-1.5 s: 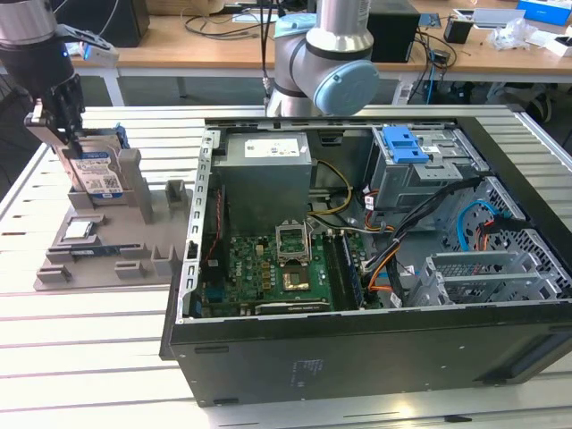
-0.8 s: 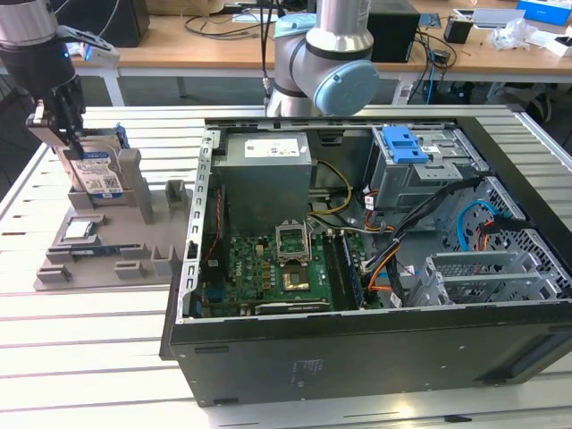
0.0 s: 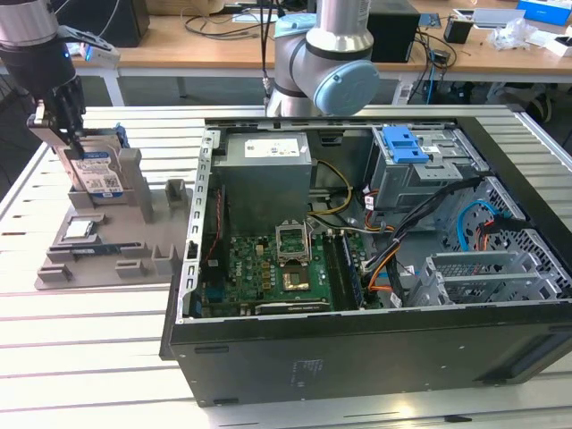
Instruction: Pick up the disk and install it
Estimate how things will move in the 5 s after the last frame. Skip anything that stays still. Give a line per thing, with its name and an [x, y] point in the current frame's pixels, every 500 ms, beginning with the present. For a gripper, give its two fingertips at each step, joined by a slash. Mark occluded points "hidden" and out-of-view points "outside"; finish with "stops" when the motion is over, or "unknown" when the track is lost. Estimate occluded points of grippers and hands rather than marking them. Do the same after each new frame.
hard disk in blue caddy: [97, 168] [97, 168] [97, 168] [96, 167] [94, 163] [93, 159] [91, 155] [89, 150] [86, 142] [84, 138] [83, 135]
black two-finger gripper: [74, 158]/[79, 149] [74, 158]/[79, 149] [74, 158]/[79, 149] [73, 157]/[78, 148] [71, 153]/[76, 144] [70, 149]/[74, 140] [68, 144]/[72, 135] [65, 139]/[70, 131] [61, 130]/[65, 122] [58, 124]/[63, 116] [57, 122]/[62, 114]

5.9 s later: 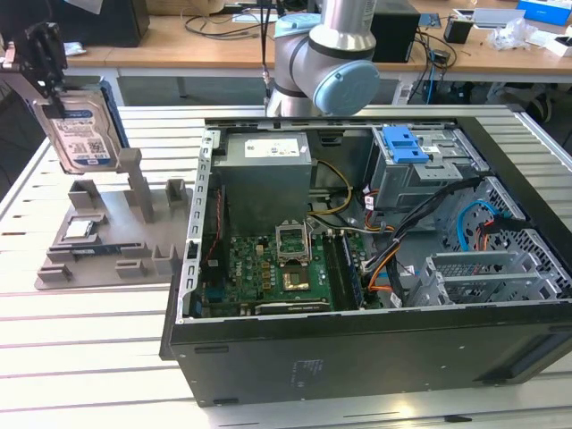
hard disk in blue caddy: [80, 131] [79, 126] [78, 122] [77, 118] [76, 114] [74, 109] [71, 104] [69, 98] [67, 92] [64, 86] [61, 79]
black two-finger gripper: [55, 117]/[59, 109] [53, 113]/[57, 105] [50, 108]/[55, 100] [48, 104]/[53, 96] [46, 100]/[51, 92] [44, 95]/[49, 87] [41, 89]/[47, 81] [38, 83]/[43, 75] [34, 76]/[40, 68] [31, 69]/[36, 62] [27, 61]/[32, 54]

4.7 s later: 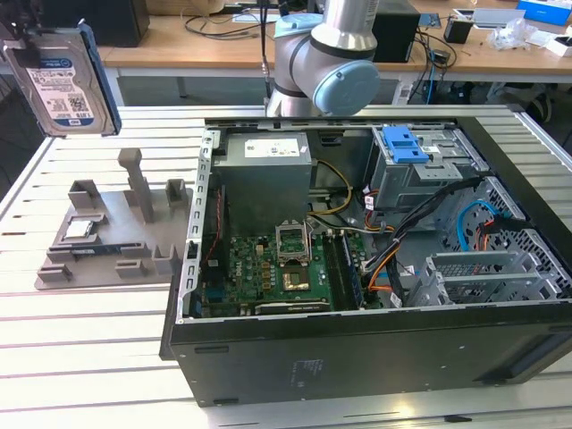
hard disk in blue caddy: [63, 84] [60, 76] [57, 68] [53, 60] [50, 50] [46, 41] [49, 38] [57, 38] [64, 38] [72, 38] [88, 38]
black two-finger gripper: [30, 66]/[35, 59] [25, 58]/[31, 51] [21, 50]/[27, 43] [17, 40]/[22, 33] [12, 29]/[17, 22] [6, 18]/[13, 11] [10, 13]/[16, 7] [18, 13]/[24, 7] [26, 13]/[32, 7] [35, 13]/[40, 7] [53, 13]/[59, 7]

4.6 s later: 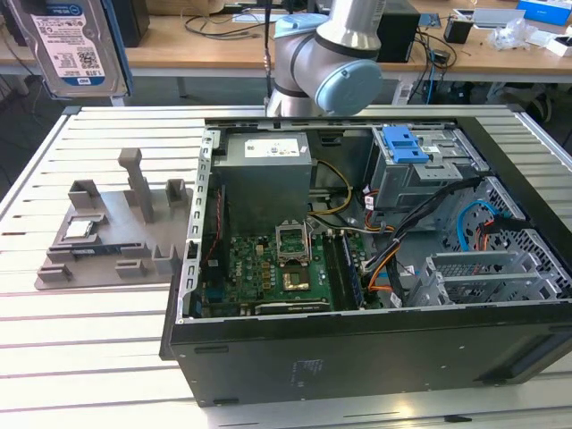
hard disk in blue caddy: [73, 38] [92, 38] [111, 38] [129, 38] [142, 38] [153, 38] [163, 38] [173, 38] [182, 38] [196, 38] [210, 38]
black two-finger gripper: [37, 13]/[42, 7] [57, 13]/[63, 7] [79, 14]/[83, 8] [97, 14]/[101, 8] [111, 14]/[116, 8] [124, 15]/[128, 8] [135, 15]/[139, 9] [147, 15]/[150, 9] [158, 15]/[162, 9] [173, 15]/[176, 9] [187, 15]/[190, 9]

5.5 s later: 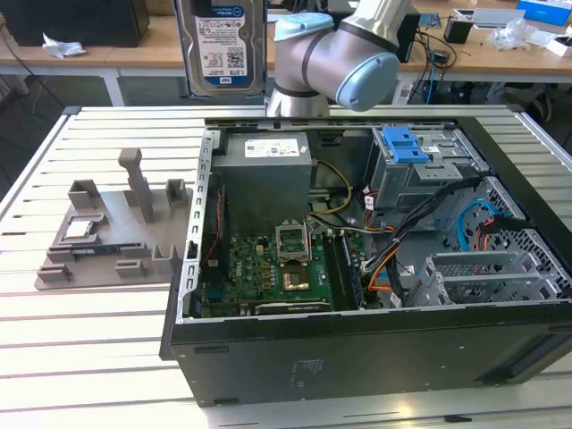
hard disk in blue caddy: [223, 38] [233, 38] [242, 38] [252, 38] [263, 39] [271, 41] [275, 44] [280, 46] [284, 49] [288, 51] [292, 53]
black two-finger gripper: [202, 15]/[204, 9] [213, 15]/[215, 9] [224, 15]/[225, 9] [233, 15]/[235, 9] [245, 17]/[246, 11] [254, 20]/[255, 13] [258, 22]/[259, 15] [263, 24]/[264, 17] [267, 26]/[268, 19] [271, 28]/[272, 21] [275, 29]/[275, 22]

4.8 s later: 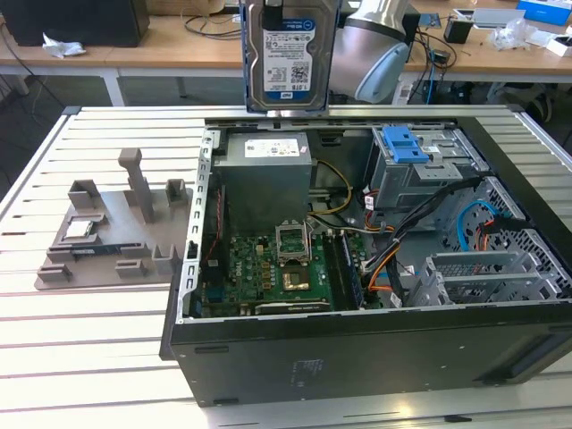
hard disk in blue caddy: [290, 52] [295, 54] [299, 55] [304, 56] [309, 57] [314, 58] [319, 59] [324, 60] [329, 60] [334, 61] [341, 61]
black two-finger gripper: [273, 29]/[273, 21] [278, 30]/[279, 23] [283, 32]/[283, 25] [288, 33]/[288, 26] [293, 34]/[293, 27] [298, 36]/[298, 29] [303, 36]/[303, 29] [308, 37]/[308, 30] [313, 38]/[313, 31] [320, 39]/[319, 32] [327, 39]/[326, 32]

